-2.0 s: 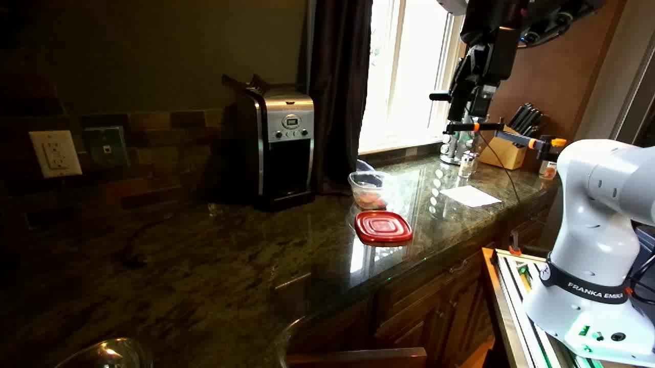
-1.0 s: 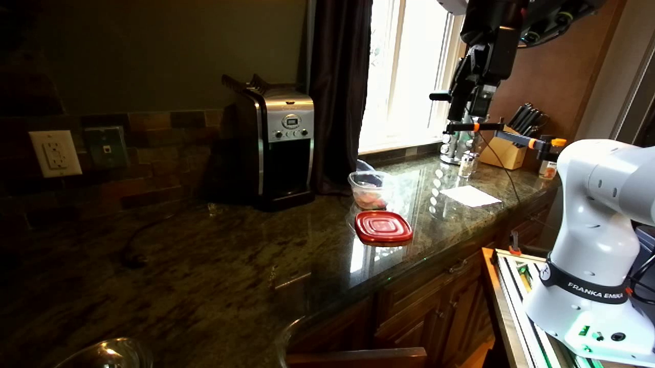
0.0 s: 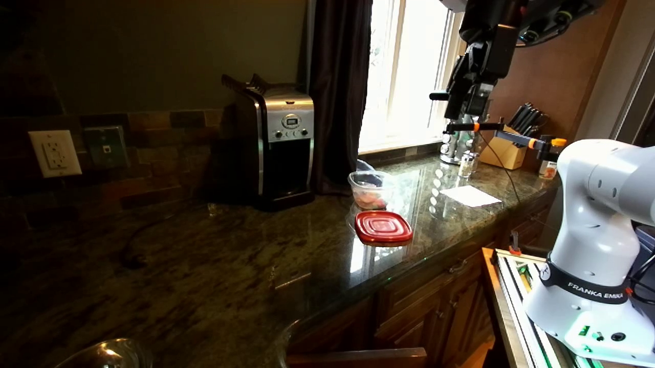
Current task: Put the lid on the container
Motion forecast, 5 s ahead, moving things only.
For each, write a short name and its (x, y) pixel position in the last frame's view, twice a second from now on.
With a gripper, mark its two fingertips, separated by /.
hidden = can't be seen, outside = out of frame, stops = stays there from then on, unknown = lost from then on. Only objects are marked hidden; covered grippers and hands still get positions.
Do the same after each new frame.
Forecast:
gripper: (451, 121)/(471, 118) (429, 120)/(454, 125) (429, 121)/(455, 125) (421, 155)/(475, 172) (409, 155)/(469, 172) (465, 235)/(653, 313) (473, 252)/outside (491, 361)/outside outside outside outside

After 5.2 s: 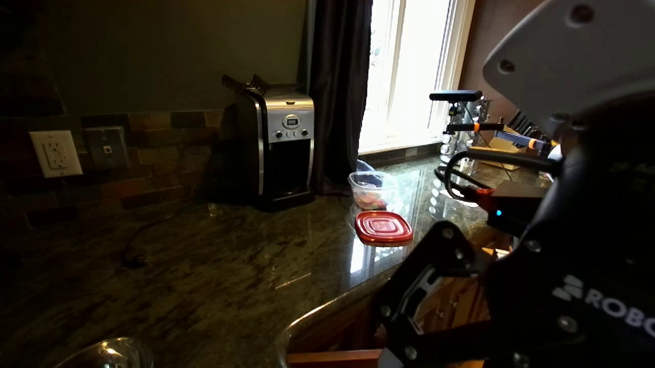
red plastic lid: hidden hidden hidden hidden hidden hidden hidden (131, 354) (181, 273) (230, 195) (274, 183)
gripper: outside outside outside outside outside outside outside (304, 354)/outside (337, 284)/(350, 324) (322, 202)/(320, 217) (368, 182)/(362, 191)

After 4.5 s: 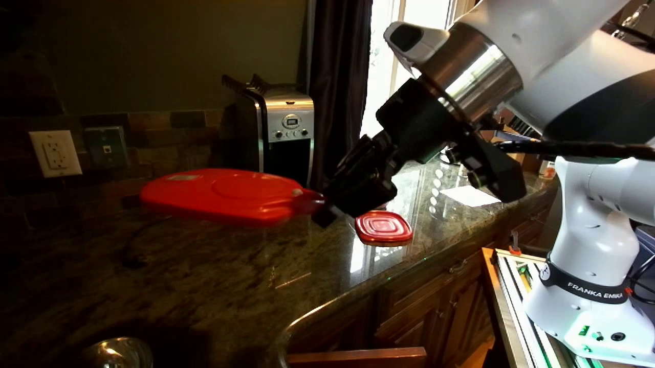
red plastic lid: (227, 196) (272, 184) (316, 172) (357, 160) (364, 159) (383, 160) (386, 163) (385, 164) (384, 171) (383, 177) (384, 178)
gripper: (320, 206)/(318, 222) (367, 184)/(361, 194) (370, 172)/(361, 180) (393, 166)/(384, 172) (396, 162)/(386, 167) (401, 165)/(389, 167) (396, 168)/(384, 168) (389, 165)/(377, 165) (379, 179)/(368, 180) (382, 184)/(368, 185) (380, 180)/(351, 184)

